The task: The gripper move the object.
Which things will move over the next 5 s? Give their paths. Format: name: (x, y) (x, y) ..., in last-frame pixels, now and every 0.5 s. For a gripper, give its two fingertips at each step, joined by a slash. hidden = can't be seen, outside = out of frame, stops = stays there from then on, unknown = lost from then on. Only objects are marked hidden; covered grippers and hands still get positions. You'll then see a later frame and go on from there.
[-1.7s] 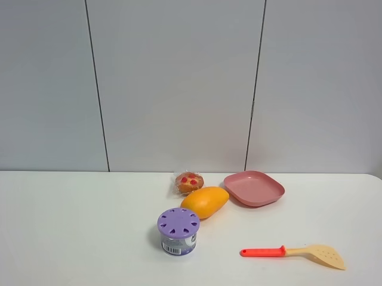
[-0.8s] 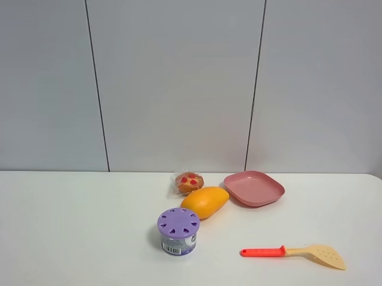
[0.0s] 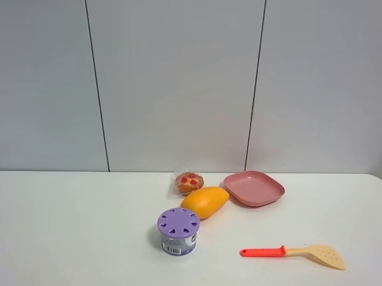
plastic-wrapped pastry with red toppings: (189, 182) (189, 182) (189, 182) (189, 182) (189, 182) (189, 182) (189, 182) (189, 182) (189, 182) (186, 184) (184, 148)
black robot gripper: outside outside outside (194, 104)/(228, 89) (163, 168)/(203, 141) (165, 161)/(215, 149) (165, 178)/(211, 175) (165, 180)/(209, 178) (168, 186)/(209, 183) (168, 188)/(202, 186) (172, 152)/(197, 148)

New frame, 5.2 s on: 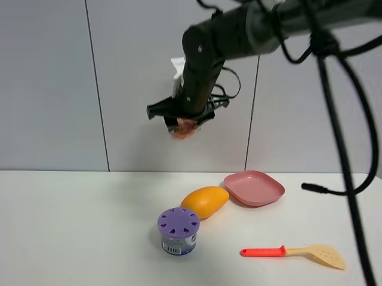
plastic-wrapped pastry with red toppings: (184, 127) (226, 37) (270, 64) (313, 128) (307, 178) (295, 204) (292, 217) (291, 221) (291, 223) stops
black robot gripper: (171, 132)/(197, 126) (207, 42)/(245, 34) (250, 72)/(290, 61) (292, 134)/(334, 125) (289, 183)/(327, 176) (278, 209)/(313, 202) (274, 221)/(309, 215) (272, 226)/(310, 220) (275, 222)/(317, 215) outside outside

